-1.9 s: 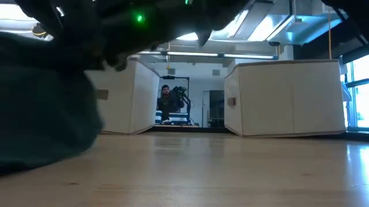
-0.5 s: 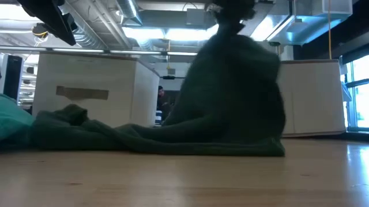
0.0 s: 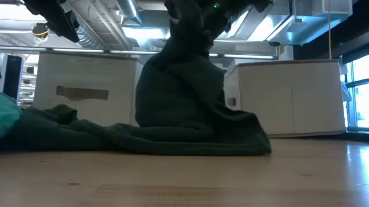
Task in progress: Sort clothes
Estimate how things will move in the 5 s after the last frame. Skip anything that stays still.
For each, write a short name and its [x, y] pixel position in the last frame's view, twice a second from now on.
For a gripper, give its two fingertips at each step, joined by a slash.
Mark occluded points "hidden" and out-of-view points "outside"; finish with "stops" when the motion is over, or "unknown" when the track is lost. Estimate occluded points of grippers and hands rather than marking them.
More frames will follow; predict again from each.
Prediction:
dark green garment: [161, 109] [156, 124] [156, 129] [169, 127] [172, 112] [155, 62] [148, 22] [138, 31] [130, 40] [124, 45] [115, 47]
robot's left gripper: [76, 39]/[69, 30] [76, 39]/[69, 30] [76, 39]/[69, 30] [77, 39]/[69, 30] [78, 19]/[70, 8] [81, 14]/[75, 4] [90, 5]/outside outside outside [90, 6]/outside [93, 10]/[91, 3]
robot's right gripper: [156, 66]/[159, 69] [141, 113]/[157, 116] [155, 159]/[165, 150] [166, 151]/[168, 149] [165, 99]/[167, 98] [153, 40]/[154, 39] outside [147, 17]/[149, 19] [125, 41]/[130, 44] [126, 36]/[136, 41] [127, 23]/[137, 29]

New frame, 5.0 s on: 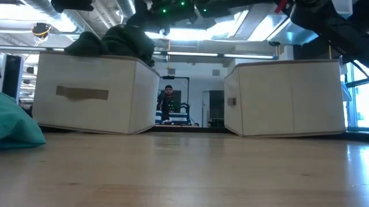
teal and white garment: [3, 121] [3, 121] [3, 121] [3, 121] [3, 121] [3, 129] [3, 131] [17, 130] [50, 124] [88, 116] [91, 116]
robot's left gripper: [93, 10]/[91, 3] [95, 20]/[95, 15] [78, 34]/[76, 27] [75, 35]/[73, 28] [75, 35]/[73, 28] [75, 35]/[73, 28] [75, 35]/[73, 28] [74, 36]/[72, 30] [74, 37]/[71, 30] stops
robot's right gripper: [127, 23]/[137, 29] outside/[148, 2] outside [9, 17]/[41, 40] outside/[13, 86] outside outside [4, 135]/[8, 134] [117, 109]/[118, 107] [198, 115]/[198, 112] [196, 105]/[201, 102]

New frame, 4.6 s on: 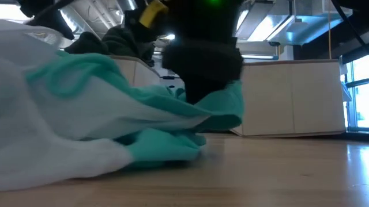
dark green garment: [115, 47] [115, 47] [115, 47] [115, 47] [115, 47] [115, 47] [115, 47] [115, 47] [111, 50] [106, 53] [103, 54]
teal and white garment: [95, 115] [90, 116] [84, 117] [84, 117] [91, 115] [118, 118] [141, 72] [127, 20] [121, 29] [126, 46] [120, 46]
robot's left gripper: [72, 38]/[70, 32] [72, 38]/[70, 32] [72, 38]/[70, 32] [72, 38]/[70, 32] [70, 40]/[68, 34] [71, 39]/[69, 33] [84, 21]/[81, 15] [86, 20]/[84, 15] [83, 13]/[82, 6] [85, 8]/[84, 1] [90, 1]/outside
robot's right gripper: [196, 120]/[197, 117] [194, 87]/[202, 89] [73, 38]/[116, 59] [68, 124]/[110, 123] [114, 175]/[125, 168] [142, 145]/[144, 141] [148, 51]/[149, 50] outside [135, 17]/[137, 17] [133, 70]/[135, 70] [126, 72]/[127, 73]

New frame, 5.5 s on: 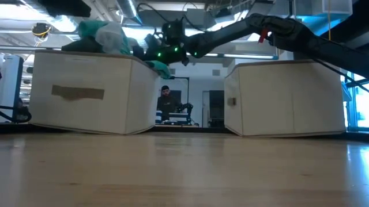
robot's left gripper: [90, 16]/[90, 12] [84, 9]/[83, 2] [91, 12]/[89, 1] [101, 22]/[98, 10] [101, 23]/[99, 19] [98, 22]/[98, 22] [90, 19]/[90, 19] [86, 30]/[86, 30] [90, 43]/[90, 42] [85, 32]/[85, 32] [85, 39]/[85, 39]
robot's right gripper: [124, 63]/[132, 67] [139, 37]/[148, 43] [161, 9]/[167, 15] outside/[175, 4] [203, 10]/[203, 16] [242, 29]/[242, 30] [274, 40]/[274, 40] [291, 44]/[291, 44] [295, 51]/[295, 52] [299, 49]/[299, 49] [299, 50]/[298, 50]

